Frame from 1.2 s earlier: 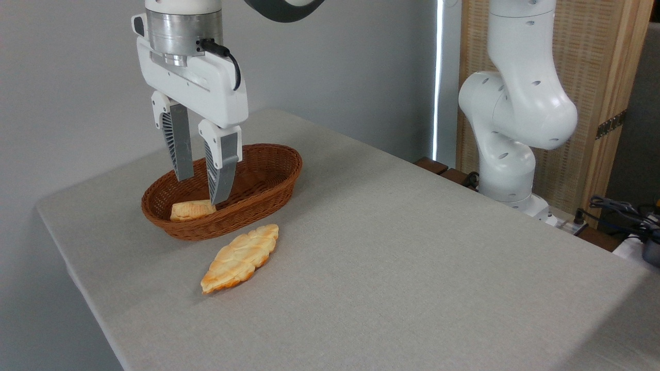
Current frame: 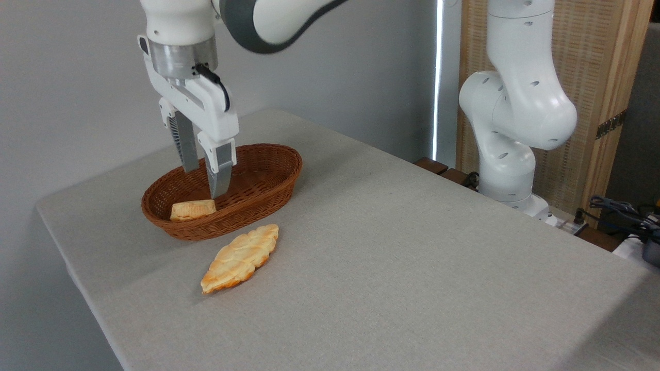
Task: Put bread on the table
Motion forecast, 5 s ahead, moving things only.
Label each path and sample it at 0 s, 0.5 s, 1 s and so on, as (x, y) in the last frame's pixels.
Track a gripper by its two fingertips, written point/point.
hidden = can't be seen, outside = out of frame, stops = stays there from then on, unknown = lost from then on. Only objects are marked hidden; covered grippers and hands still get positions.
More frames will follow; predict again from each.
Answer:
round golden bread roll: (194, 214) (194, 214) (194, 214) (194, 214) (194, 214) (194, 214) (194, 214) (194, 209) (197, 197) (208, 184) (244, 202)
robot gripper: (190, 172)/(216, 198) (182, 178)/(205, 205) (169, 186)/(205, 203) (167, 197)/(211, 207) (169, 208)/(214, 214) (171, 213)/(214, 217) (175, 213)/(211, 217) (177, 206)/(205, 211) (179, 191)/(205, 199) (189, 177)/(216, 188) (227, 192)/(251, 205)

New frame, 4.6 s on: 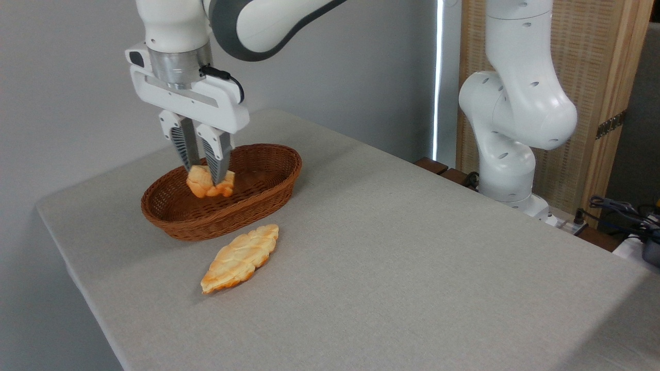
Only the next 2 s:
round golden bread roll: (210, 181) (252, 208) (294, 234) stops
robot gripper: (191, 174)/(218, 185) (236, 197)/(259, 210) (282, 220)/(300, 234) (244, 198)/(267, 216) (213, 180)/(240, 202)

